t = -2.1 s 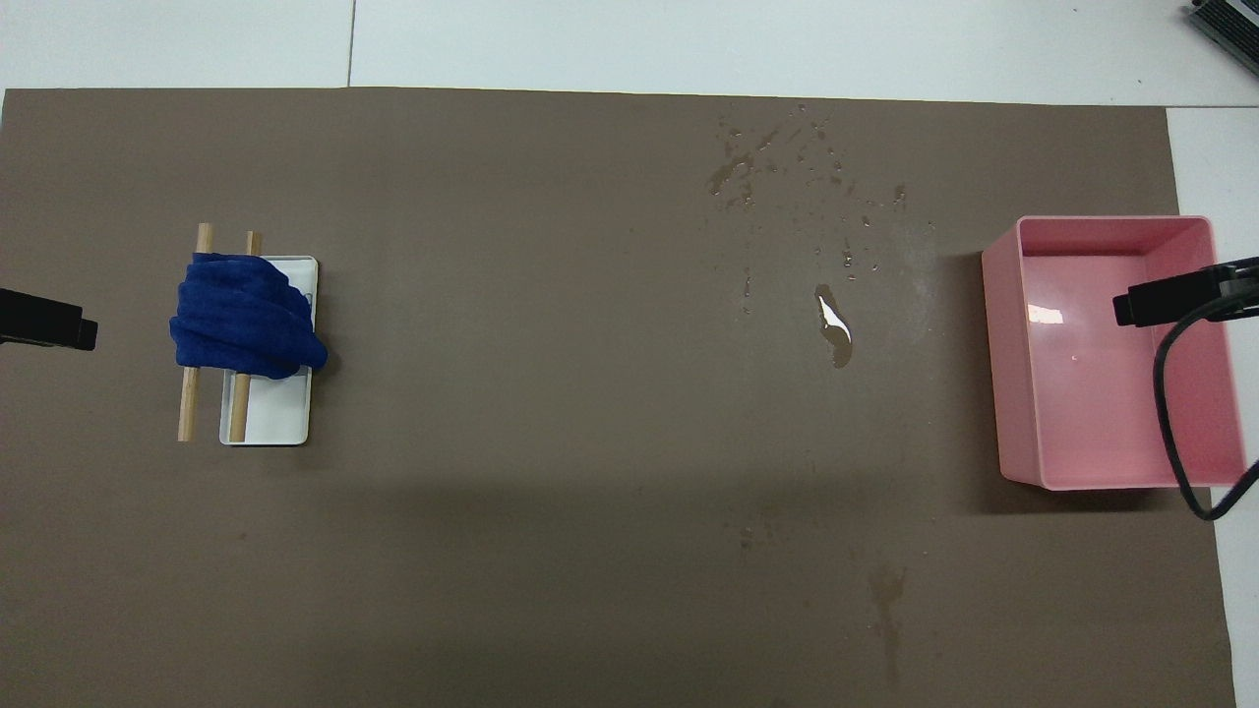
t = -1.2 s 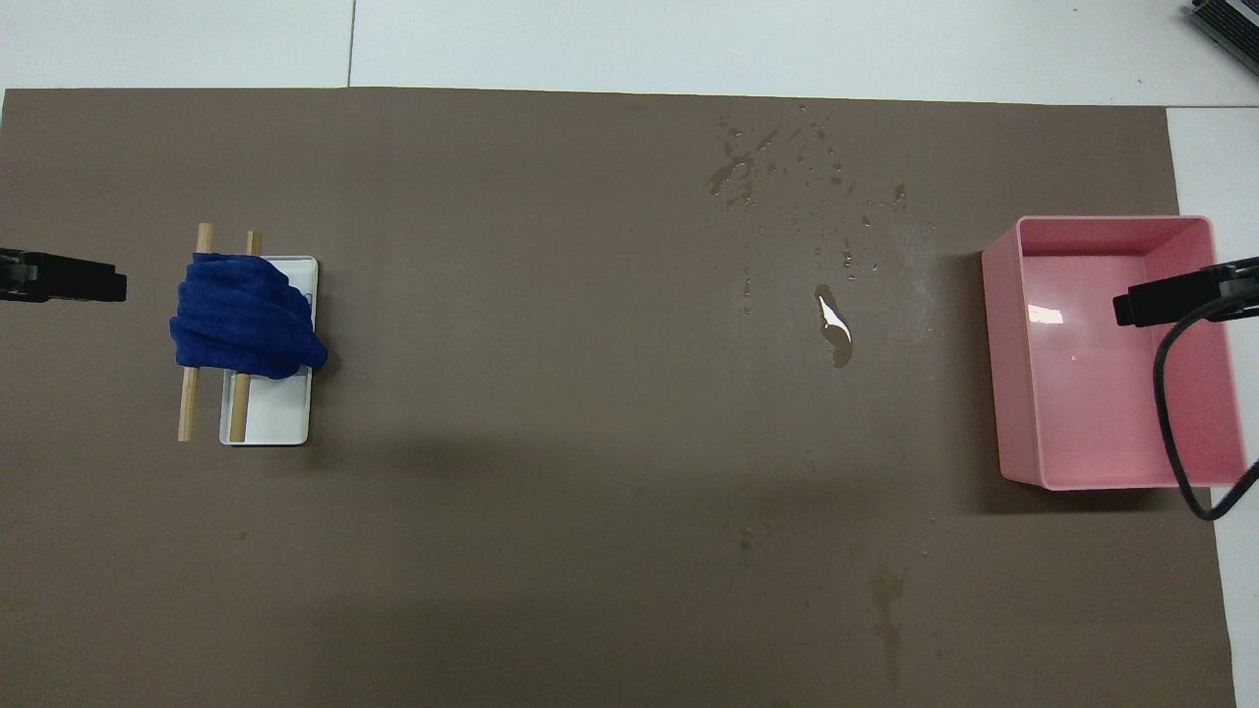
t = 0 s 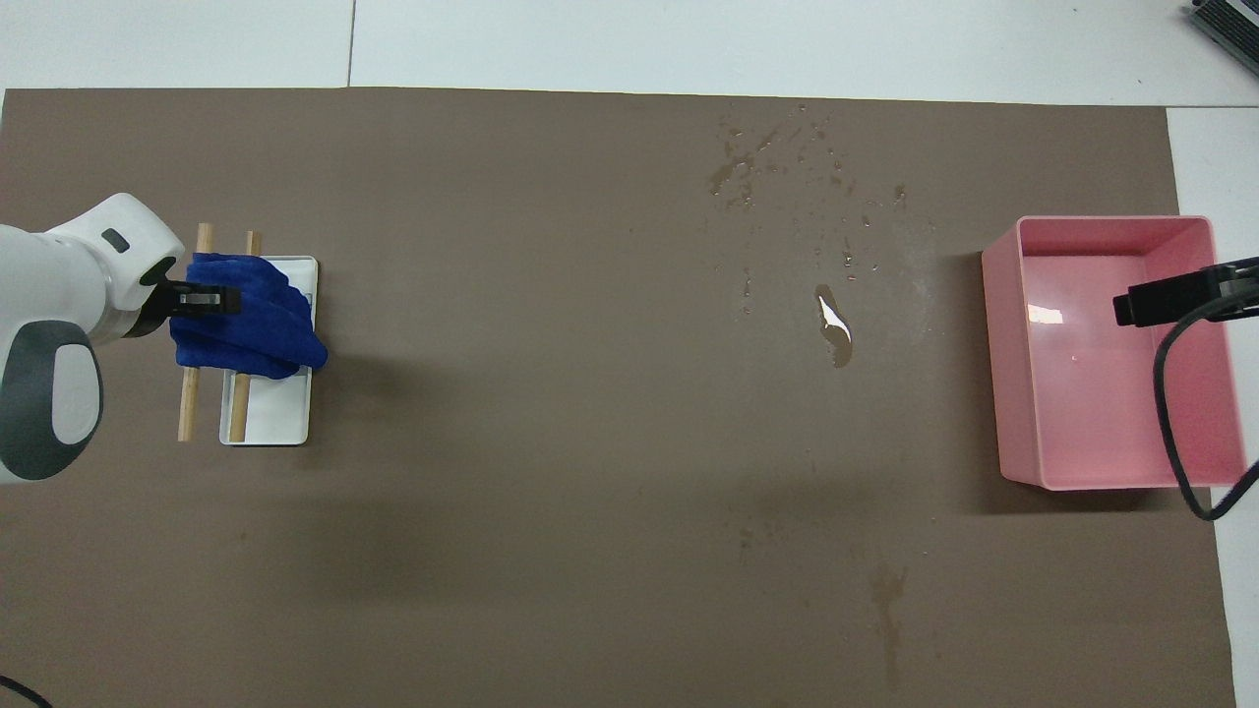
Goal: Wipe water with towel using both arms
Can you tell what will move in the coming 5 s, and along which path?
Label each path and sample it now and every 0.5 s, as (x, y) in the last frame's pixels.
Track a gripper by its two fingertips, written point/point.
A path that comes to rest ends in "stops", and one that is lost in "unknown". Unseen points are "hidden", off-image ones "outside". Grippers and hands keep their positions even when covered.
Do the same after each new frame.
blue towel: (244, 317) (244, 315) (231, 296) (330, 271) (501, 298) (608, 292) (680, 312) (744, 332) (780, 351) (769, 347) (787, 356)
robot's left gripper: (229, 298)/(167, 298) (192, 295)/(183, 295) (182, 270)/(175, 272) (270, 233)/(267, 240) (442, 258)/(441, 267) (568, 251)/(569, 260) (647, 282)/(650, 291) (712, 305)/(715, 314) (772, 336)/(776, 345) (764, 332)/(768, 341) (723, 289)/(742, 338)
robot's right gripper: (1241, 293)/(1126, 310) (1241, 293)/(1126, 310) (1241, 293)/(1126, 310) (1240, 293)/(1124, 310) (1124, 287)/(1022, 315) (928, 364)/(846, 325) (793, 351)/(767, 252) (781, 362)/(759, 267) (763, 360)/(740, 270) (743, 334)/(735, 314) (745, 353)/(737, 342)

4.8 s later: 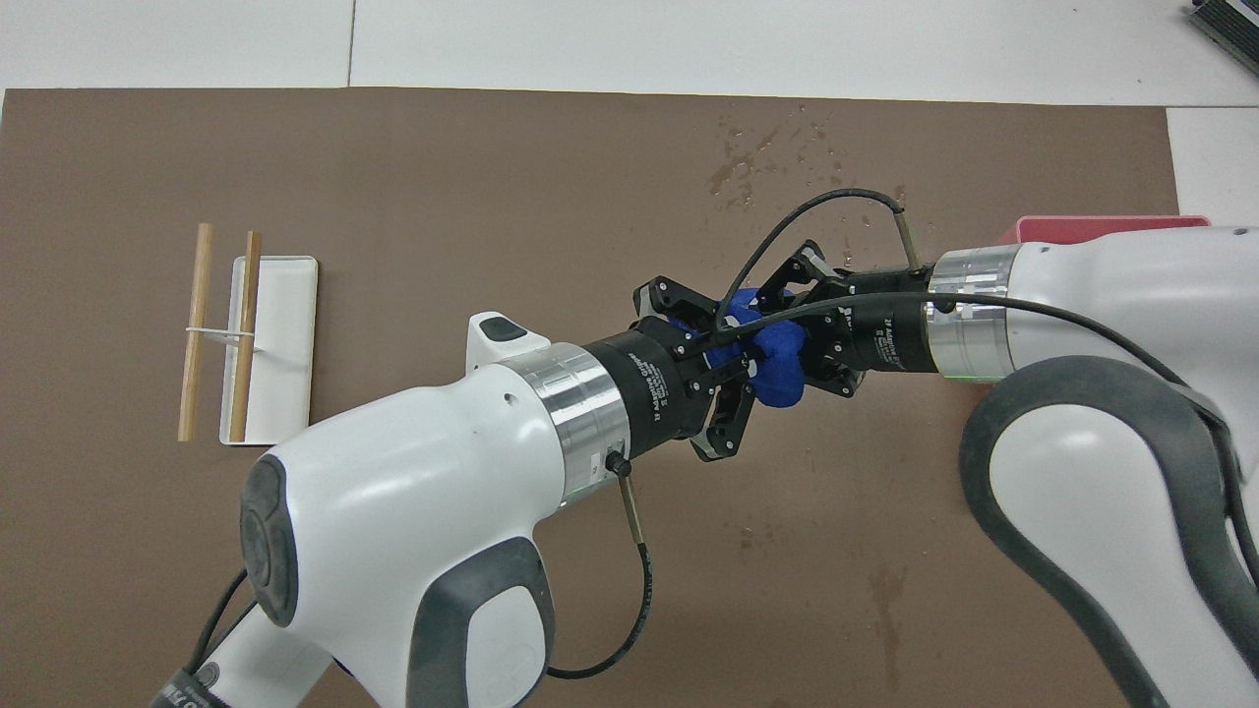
blue towel: (763, 346) (814, 366) (867, 380) (845, 344) (830, 327) (835, 294) (840, 269) (859, 279) (891, 309) (884, 327) (853, 339)
robot's left gripper: (757, 325)/(763, 338) (609, 219)/(632, 313) (438, 165)/(405, 254) (305, 255)/(206, 266) (196, 318)/(81, 314) (188, 336)/(75, 329) (150, 346)/(34, 337) stops
robot's right gripper: (741, 331)/(735, 318) (785, 381)/(774, 376) (868, 378)/(856, 380) (850, 341)/(839, 343) (831, 315)/(821, 317) (831, 271)/(821, 273) (845, 247)/(834, 249) (860, 268)/(850, 270) (912, 308)/(900, 310) (895, 325)/(884, 326) (864, 342)/(854, 343)

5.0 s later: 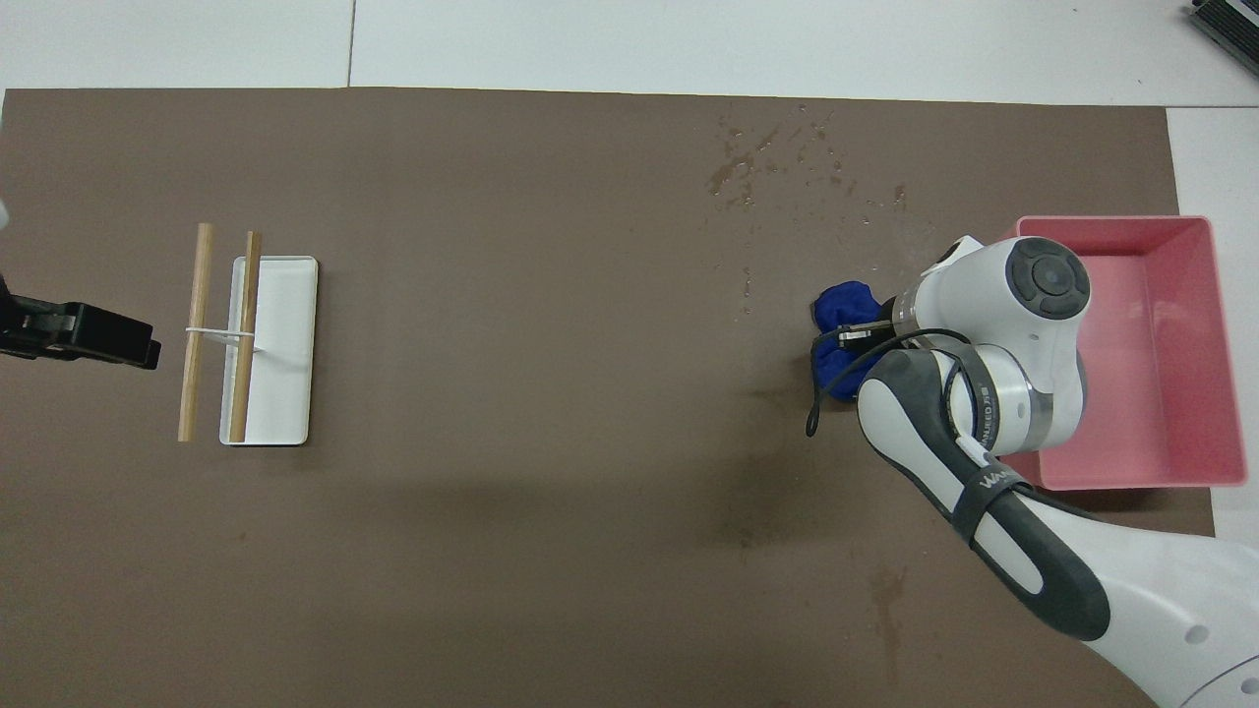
blue towel: (854, 340) (848, 320) (846, 291) (941, 291) (1107, 298) (1090, 315) (1074, 331) (1066, 344) stops
robot's right gripper: (865, 343)/(855, 343) (858, 318)/(848, 319) (852, 289)/(842, 289) (940, 279)/(929, 281) (1140, 294)/(1127, 299) (1111, 306)/(1100, 312) (1138, 299)/(1084, 326) (1159, 291)/(1074, 324) (1122, 309)/(1028, 334) (1133, 280)/(1036, 296) (1117, 263)/(1019, 279)

